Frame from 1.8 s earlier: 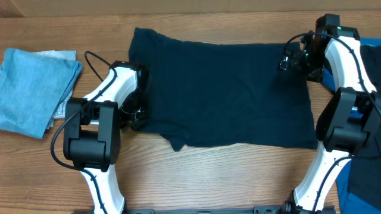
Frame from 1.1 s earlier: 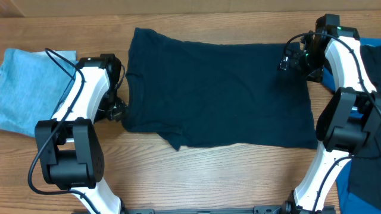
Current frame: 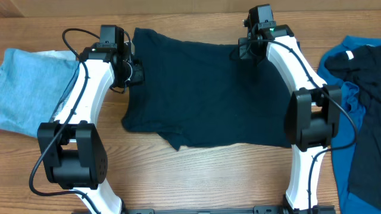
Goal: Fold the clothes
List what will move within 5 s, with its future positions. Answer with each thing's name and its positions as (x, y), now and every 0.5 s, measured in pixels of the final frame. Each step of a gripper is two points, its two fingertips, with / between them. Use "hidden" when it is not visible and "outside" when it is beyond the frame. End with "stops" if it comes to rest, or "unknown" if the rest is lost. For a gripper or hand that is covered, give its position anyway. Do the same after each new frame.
robot's left gripper: (135, 80)/(140, 78) (142, 82)/(146, 81) (161, 99)/(162, 99) (156, 120)/(172, 134) (161, 126)/(169, 137) (155, 124)/(165, 137) (151, 122)/(161, 132) (156, 134)/(156, 134) (154, 141)/(154, 141) (135, 156)/(146, 158) (164, 126)/(164, 126)
robot's right gripper: (249, 56)/(249, 56) (251, 57)/(251, 57) (256, 54)/(262, 54) (275, 61)/(289, 64) (274, 59)/(292, 63) (273, 59)/(294, 64) (272, 59)/(294, 64) (272, 60)/(294, 65) (272, 61)/(294, 66) (274, 70)/(301, 74) (289, 78)/(289, 78)

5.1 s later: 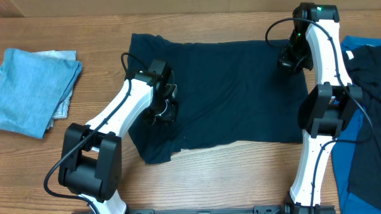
dark navy T-shirt: (215, 94) (215, 94) (215, 94) (215, 95) (213, 97) (210, 101) (209, 101) (207, 99) (202, 97) (196, 94) (196, 94)
robot's left gripper: (168, 122)/(168, 122) (172, 151)/(172, 151) (167, 175)/(168, 175) (158, 158)/(158, 158) (163, 158)/(163, 158) (162, 167)/(165, 167) (137, 93)/(138, 93) (129, 81)/(129, 81) (105, 59)/(124, 53) (111, 97)/(142, 91) (123, 136)/(153, 128)
robot's right gripper: (288, 76)/(288, 76) (288, 74)/(288, 74) (288, 74)/(288, 74) (287, 73)/(288, 73) (287, 72)/(288, 73) (286, 71)/(289, 72) (285, 69)/(290, 70) (285, 67)/(289, 68) (284, 68)/(299, 70) (301, 61)/(333, 76) (289, 127)/(311, 145)

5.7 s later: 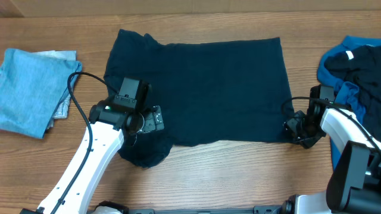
dark navy T-shirt: (196, 94) (196, 94) (196, 95) (196, 95) (196, 95) (196, 95) (196, 94) (196, 91) (195, 83) (194, 79) (194, 77)
robot's left gripper: (126, 128)/(155, 120) (126, 128)/(156, 120) (131, 126)/(150, 121) (128, 171)/(144, 166) (135, 165)/(150, 157) (130, 161)/(140, 154) (138, 163)/(138, 163) (129, 142)/(129, 142) (123, 120)/(123, 120) (119, 107)/(120, 107) (121, 102)/(121, 102)
robot's right gripper: (290, 131)/(302, 142) (287, 138)/(306, 153) (291, 142)/(296, 146) (291, 130)/(295, 134) (291, 129)/(295, 133) (291, 129)/(295, 132) (292, 134)/(292, 134) (296, 123)/(297, 123) (297, 106)/(297, 106) (293, 88)/(293, 88) (292, 86)/(292, 86)

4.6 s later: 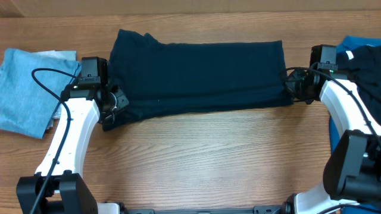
robot's left gripper: (117, 106)/(118, 106) (121, 98)/(121, 98) (112, 92)/(128, 83) (135, 93)/(135, 93) (140, 110)/(140, 110) (140, 106)/(141, 106) (140, 106)/(144, 107) (143, 84)/(144, 84) (136, 70)/(150, 73) (146, 93)/(147, 93) (140, 85)/(141, 85)
robot's right gripper: (292, 88)/(292, 88) (293, 85)/(293, 85) (283, 66)/(306, 80) (282, 90)/(282, 90) (279, 97)/(279, 97) (280, 99)/(280, 99) (279, 100)/(280, 101) (278, 100)/(281, 101) (271, 90)/(287, 95) stops

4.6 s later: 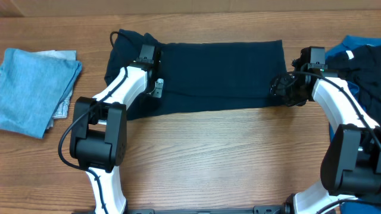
robot's left gripper: (147, 92)/(147, 92) (136, 84)/(138, 85) (128, 84)/(132, 84) (128, 84)/(134, 84) (127, 84)/(134, 85) (127, 84)/(134, 85) (127, 85)/(135, 85) (129, 85)/(137, 86) stops
robot's right gripper: (272, 90)/(288, 97) (273, 90)/(289, 97) (273, 91)/(288, 99) (277, 89)/(290, 100) (278, 88)/(287, 96) (281, 84)/(284, 86) (272, 94)/(281, 104) (278, 91)/(283, 97) (280, 91)/(280, 91) (282, 73)/(287, 78) (274, 92)/(274, 92)

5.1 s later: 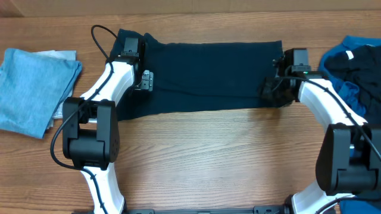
robot's left gripper: (122, 83)/(144, 84) (141, 81)/(141, 81) (145, 91)/(145, 91) (144, 92)/(144, 91) (143, 92)/(144, 92) (143, 93)/(144, 93) (143, 93)/(143, 93) (141, 93)/(144, 93) (141, 93)/(145, 93) (132, 79)/(134, 78) (106, 29)/(128, 23)
robot's right gripper: (266, 94)/(267, 94) (262, 100)/(262, 100) (263, 100)/(263, 100) (264, 104)/(264, 104) (262, 91)/(264, 91) (268, 60)/(274, 62) (234, 93)/(234, 93) (215, 102)/(215, 102) (214, 80)/(214, 80) (233, 79)/(233, 79) (264, 33)/(284, 33)

